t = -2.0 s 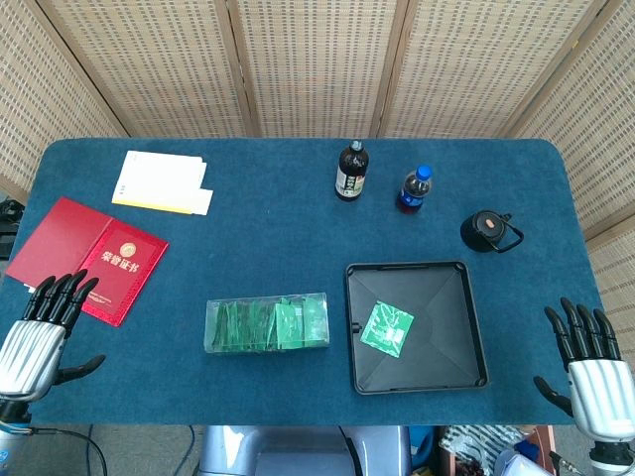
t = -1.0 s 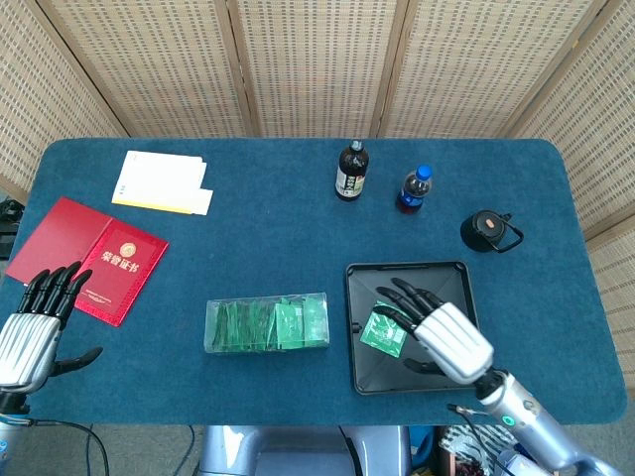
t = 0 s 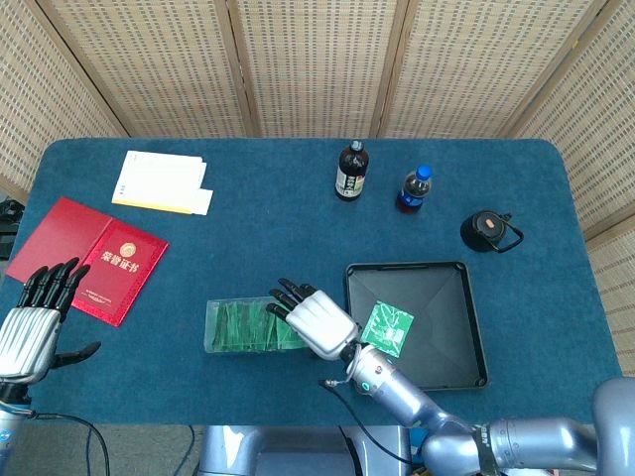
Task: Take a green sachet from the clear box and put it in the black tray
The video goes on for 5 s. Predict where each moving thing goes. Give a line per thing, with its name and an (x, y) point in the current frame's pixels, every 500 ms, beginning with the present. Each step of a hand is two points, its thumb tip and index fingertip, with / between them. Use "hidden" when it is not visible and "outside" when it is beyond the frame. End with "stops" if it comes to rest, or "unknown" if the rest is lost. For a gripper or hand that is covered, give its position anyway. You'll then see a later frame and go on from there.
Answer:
clear plastic box with hinged lid: (267, 323) (267, 323) (267, 323) (267, 322) (263, 319) (258, 314) (257, 312) (256, 303) (257, 298) (259, 293) (259, 293)
left robot hand: (100, 343)/(89, 266) (97, 342)/(84, 264) (94, 341)/(80, 262) (93, 340)/(78, 261) (92, 339)/(76, 261) (90, 339)/(73, 260) (85, 336)/(65, 256) (84, 333)/(64, 253) (85, 333)/(67, 253) (89, 335)/(72, 255) (93, 336)/(78, 257)
right robot hand: (296, 342)/(267, 307) (278, 335)/(255, 307) (269, 329)/(254, 308) (265, 324)/(256, 309) (260, 319)/(250, 304) (254, 307)/(245, 289) (246, 285)/(237, 267) (237, 270)/(226, 254) (233, 266)/(216, 246) (230, 275)/(200, 236) (238, 306)/(225, 287)

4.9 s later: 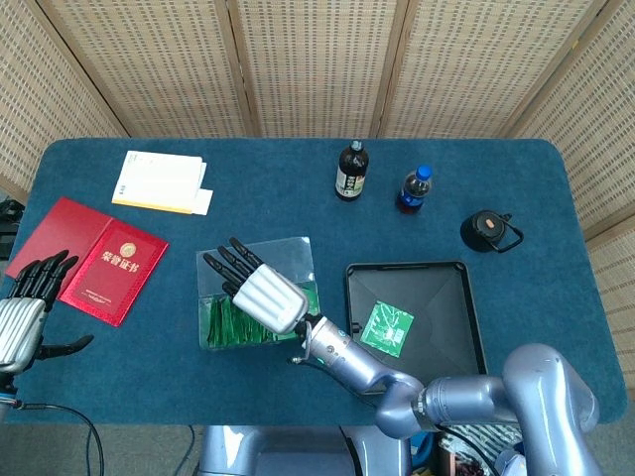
right robot hand: (236, 304)/(223, 286) (243, 310)/(232, 295) (253, 309)/(243, 293) (261, 309)/(250, 293) (262, 311)/(252, 295) (260, 311)/(249, 296) (259, 312)/(247, 296) (261, 313)/(248, 297) (266, 312)/(254, 295) (269, 312)/(258, 297) (271, 312)/(262, 298)

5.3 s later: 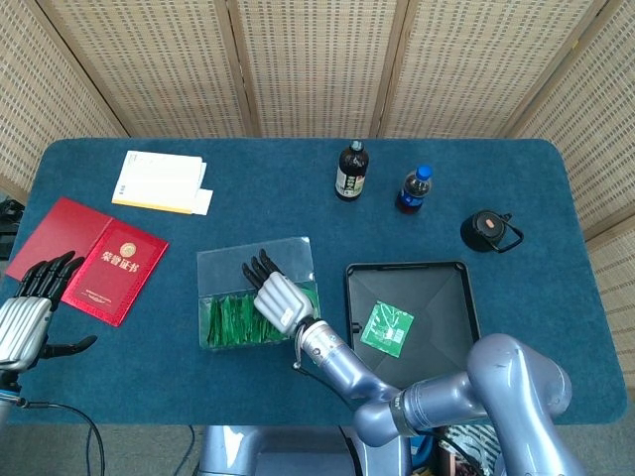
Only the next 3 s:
green sachet: hidden hidden hidden hidden (374, 300) (391, 307) (388, 311)
right robot hand: (272, 311)/(264, 299) (274, 306)/(267, 297) (288, 298)/(280, 290) (325, 290)/(318, 283) (374, 289)/(367, 281) (401, 295)/(384, 269) (409, 297)/(377, 245)

